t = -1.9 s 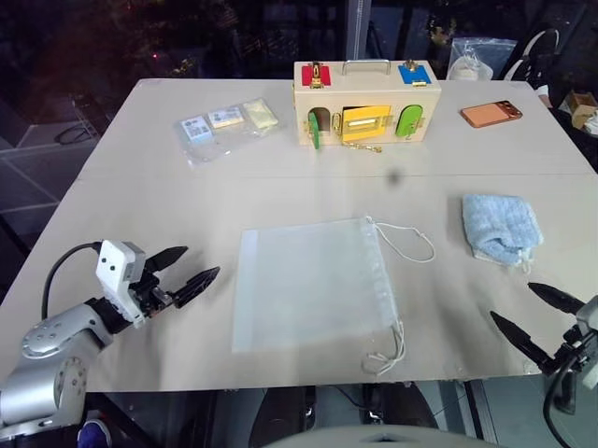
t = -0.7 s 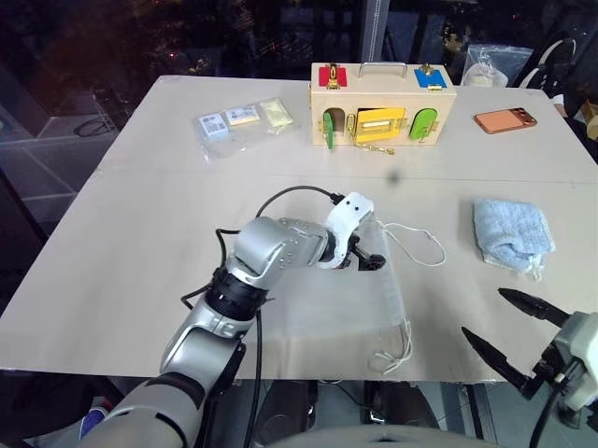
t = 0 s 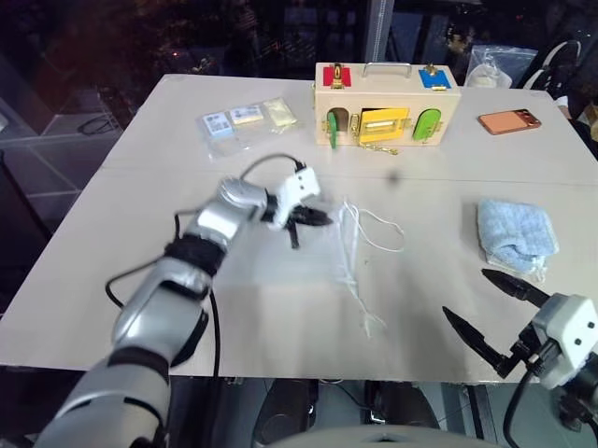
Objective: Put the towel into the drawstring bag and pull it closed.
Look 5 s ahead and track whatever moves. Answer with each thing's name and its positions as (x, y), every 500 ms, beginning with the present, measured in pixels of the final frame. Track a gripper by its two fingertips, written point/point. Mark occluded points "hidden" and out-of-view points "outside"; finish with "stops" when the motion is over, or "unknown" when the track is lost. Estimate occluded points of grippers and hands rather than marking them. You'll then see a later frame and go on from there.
white translucent drawstring bag: (286, 243) (274, 230) (264, 220) (264, 219) (267, 219) (274, 216) (287, 215) (298, 217) (304, 220) (303, 220) (306, 224)
folded light blue towel: (517, 236) (516, 234) (515, 234) (514, 234) (512, 233) (513, 233) (513, 233) (512, 233) (515, 234) (502, 238) (359, 236)
left gripper: (333, 222)/(330, 218) (326, 226)/(318, 213) (328, 232)/(312, 216) (329, 240)/(320, 235) (335, 242)/(333, 240) (316, 234)/(314, 231) (322, 215)/(320, 213) (335, 212)/(333, 210) (341, 215)/(339, 213) (337, 216)/(335, 214) (353, 228)/(351, 225)
right gripper: (442, 306)/(481, 270) (422, 304)/(458, 264) (411, 304)/(444, 263) (413, 309)/(445, 267) (412, 306)/(445, 264) (408, 302)/(441, 261) (421, 274)/(458, 243) (476, 229)/(516, 214) (496, 233)/(508, 225) (491, 238)/(494, 233) (355, 233)/(358, 230)

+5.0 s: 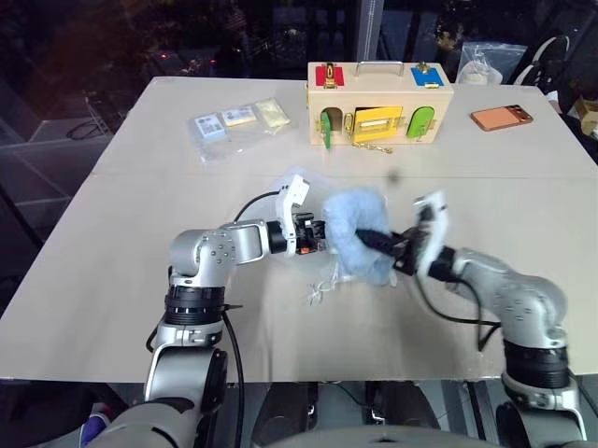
white translucent drawstring bag: (306, 224) (298, 214) (290, 203) (303, 217) (304, 219) (301, 216) (302, 218) (301, 217) (293, 207) (285, 197) (285, 189)
folded light blue towel: (359, 236) (344, 229) (329, 222) (327, 230) (314, 224) (304, 217) (302, 217) (298, 214) (290, 204) (283, 194) (280, 186)
left gripper: (353, 228)/(351, 225) (350, 231)/(349, 228) (348, 234)/(346, 231) (343, 219)/(341, 217) (340, 217)/(338, 216) (338, 220)/(336, 218) (338, 216)/(336, 214) (335, 213)/(333, 210) (321, 213)/(316, 205) (306, 213)/(299, 200) (291, 230)/(286, 217)
right gripper: (355, 233)/(358, 230) (338, 229)/(340, 225) (320, 225)/(322, 220) (336, 247)/(347, 236) (327, 239)/(335, 231) (327, 225)/(331, 219) (359, 220)/(367, 212) (381, 216)/(390, 208) (389, 205)/(396, 200) (397, 195)/(401, 192) (404, 185)/(408, 183)

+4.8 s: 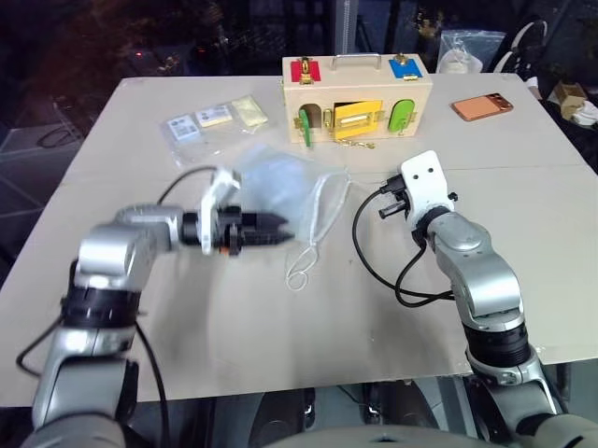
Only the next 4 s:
white translucent drawstring bag: (285, 191) (284, 186) (283, 180) (294, 127) (321, 132) (325, 184) (326, 223) stops
folded light blue towel: (281, 188) (278, 183) (275, 178) (293, 133) (318, 139) (321, 187) (322, 224) stops
left gripper: (294, 236)/(289, 220) (286, 222)/(282, 212) (278, 207)/(276, 204) (138, 81)/(135, 79) (101, 72)/(97, 70) (191, 149)/(188, 147) (262, 228)/(254, 218) (254, 265)/(235, 242) (242, 272)/(221, 245)
right gripper: (400, 190)/(404, 189) (410, 178)/(414, 176) (420, 165)/(424, 163) (505, 53)/(509, 51) outside outside (439, 259)/(449, 247) (441, 302)/(465, 273) (461, 296)/(491, 262)

